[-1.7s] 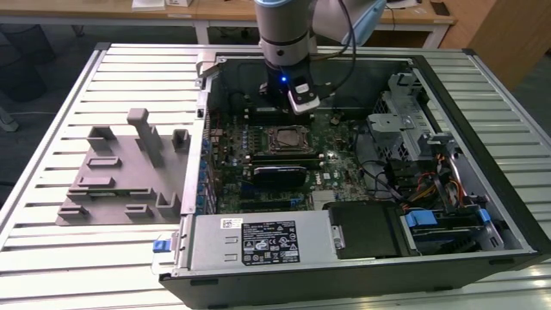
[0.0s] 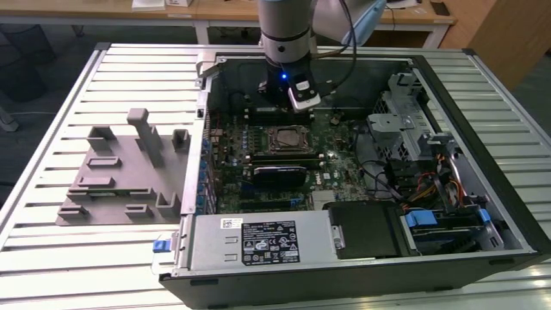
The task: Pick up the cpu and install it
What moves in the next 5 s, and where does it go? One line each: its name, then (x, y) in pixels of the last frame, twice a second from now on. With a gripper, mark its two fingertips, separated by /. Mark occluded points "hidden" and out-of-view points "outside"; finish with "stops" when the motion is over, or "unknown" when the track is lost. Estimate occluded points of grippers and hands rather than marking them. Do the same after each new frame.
gripper: (291, 121)/(291, 121) (288, 124)/(288, 124) (289, 127)/(288, 127) (289, 130)/(288, 130) stops

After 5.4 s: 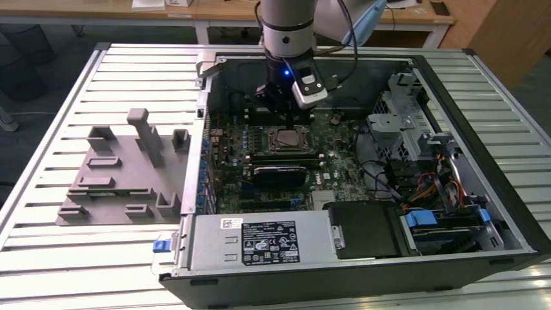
gripper: (290, 130)/(289, 130) (290, 129)/(289, 129) (290, 128)/(289, 128) (290, 128)/(289, 128) (290, 127)/(290, 127) (290, 126)/(290, 126) (290, 127)/(290, 127) (291, 133)/(291, 133) (291, 136)/(291, 136) (292, 141)/(292, 141) (293, 145)/(292, 145)

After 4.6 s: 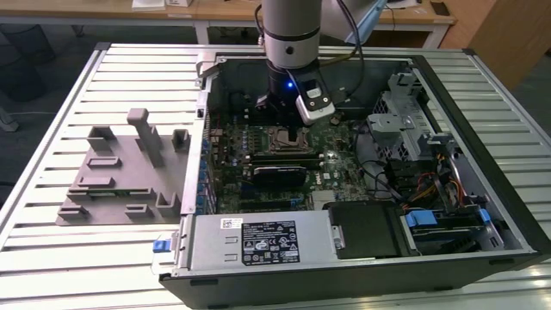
gripper: (292, 142)/(292, 142) (293, 145)/(292, 145) (292, 146)/(291, 146) (289, 147)/(289, 147) (288, 148)/(287, 148) (288, 148)/(287, 148) (287, 148)/(287, 148) (286, 149)/(286, 149) (285, 150)/(285, 150) stops

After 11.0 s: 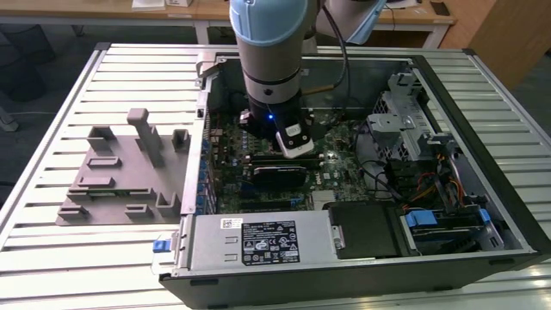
gripper: (277, 150)/(277, 150) (277, 150)/(276, 150) (275, 151)/(275, 151) (274, 152)/(273, 152) (272, 154)/(272, 154) (271, 153)/(271, 153) (270, 153)/(269, 153) stops

